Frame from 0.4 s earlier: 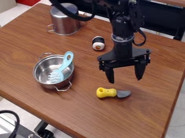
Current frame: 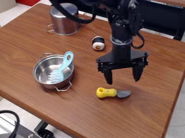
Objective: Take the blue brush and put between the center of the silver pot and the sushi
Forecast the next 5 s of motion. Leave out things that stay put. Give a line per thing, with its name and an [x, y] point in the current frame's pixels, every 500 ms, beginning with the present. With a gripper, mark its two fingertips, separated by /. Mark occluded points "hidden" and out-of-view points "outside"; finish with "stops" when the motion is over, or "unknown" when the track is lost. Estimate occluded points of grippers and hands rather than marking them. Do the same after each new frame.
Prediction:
light blue brush: [61, 68] [61, 68] [61, 68] [61, 68] [61, 68] [61, 68] [61, 68] [61, 69] [59, 68] [60, 66] [63, 58]
black robot gripper: [110, 84]/[137, 81] [98, 74]/[123, 72] [85, 64]/[109, 62] [73, 54]/[96, 53] [64, 54]/[86, 54] [62, 57]/[84, 58] [61, 60]/[82, 62] [64, 61]/[76, 62] [68, 60]/[72, 61] [65, 57]/[69, 57] [67, 48]/[72, 48]

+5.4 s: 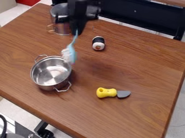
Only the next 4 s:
light blue brush: [71, 46] [80, 39] [82, 37] [74, 40] [65, 44] [73, 51] [75, 52] stops
black robot gripper: [74, 35]/[79, 35] [81, 29]/[86, 29] [82, 28]/[87, 27] [74, 31]/[79, 30] [66, 35]/[70, 34] [68, 45]/[75, 43] [65, 48]/[82, 44] [67, 47]/[85, 43] [70, 34]/[89, 29]

